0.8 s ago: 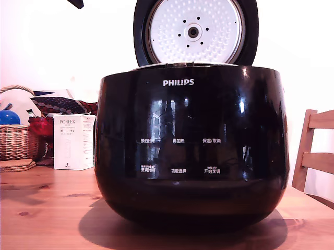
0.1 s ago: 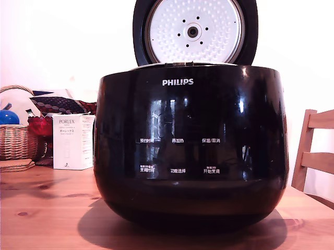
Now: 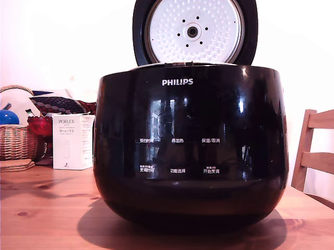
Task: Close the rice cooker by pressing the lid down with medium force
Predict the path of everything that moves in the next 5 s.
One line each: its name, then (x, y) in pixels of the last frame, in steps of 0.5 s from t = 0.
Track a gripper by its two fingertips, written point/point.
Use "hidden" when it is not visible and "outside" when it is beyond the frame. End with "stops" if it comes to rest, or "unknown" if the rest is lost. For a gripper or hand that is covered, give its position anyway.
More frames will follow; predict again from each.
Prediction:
black rice cooker lid: (195, 27) (195, 27) (195, 27) (195, 26) (193, 25) (192, 27) (192, 28) (192, 29) (192, 30) (191, 33) (191, 38)
black robot gripper: outside outside outside (168, 12)/(171, 9) (167, 26)/(170, 22) (167, 26)/(170, 23) (175, 25)/(178, 22) (182, 23)/(185, 20) (178, 18)/(181, 15) (164, 21)/(167, 18) (159, 30)/(162, 27)

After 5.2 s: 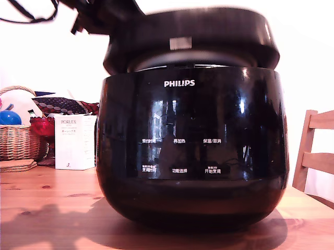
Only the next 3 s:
black rice cooker lid: (192, 41) (192, 47) stops
black robot gripper: (158, 34)/(161, 31) (167, 44)/(170, 41) (150, 43)/(153, 40) (154, 44)/(158, 42) (159, 48)/(162, 45) (162, 46)/(165, 44) (86, 15)/(89, 11)

